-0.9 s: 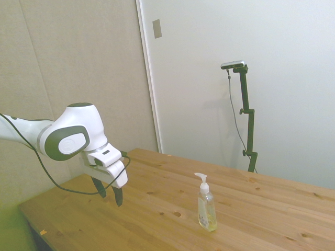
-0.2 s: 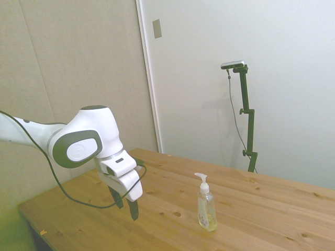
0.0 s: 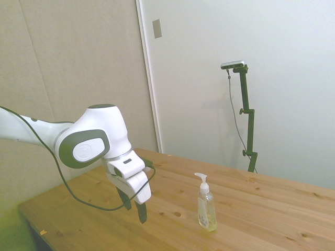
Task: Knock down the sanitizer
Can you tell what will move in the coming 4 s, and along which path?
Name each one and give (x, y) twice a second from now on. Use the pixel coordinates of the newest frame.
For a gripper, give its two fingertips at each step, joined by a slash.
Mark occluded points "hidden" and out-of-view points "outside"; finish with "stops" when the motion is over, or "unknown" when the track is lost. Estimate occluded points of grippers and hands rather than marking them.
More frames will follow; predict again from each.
clear sanitizer pump bottle: (207, 207) (207, 207) (207, 207) (207, 207) (207, 207) (218, 207) (229, 206) stops
gripper: (143, 218)/(129, 207) (159, 221)/(145, 208) (178, 224)/(167, 215) (188, 216)/(184, 213) (197, 208)/(197, 208) (212, 199)/(212, 199) (226, 195)/(226, 195) (218, 199)/(217, 199) (200, 205)/(193, 200)

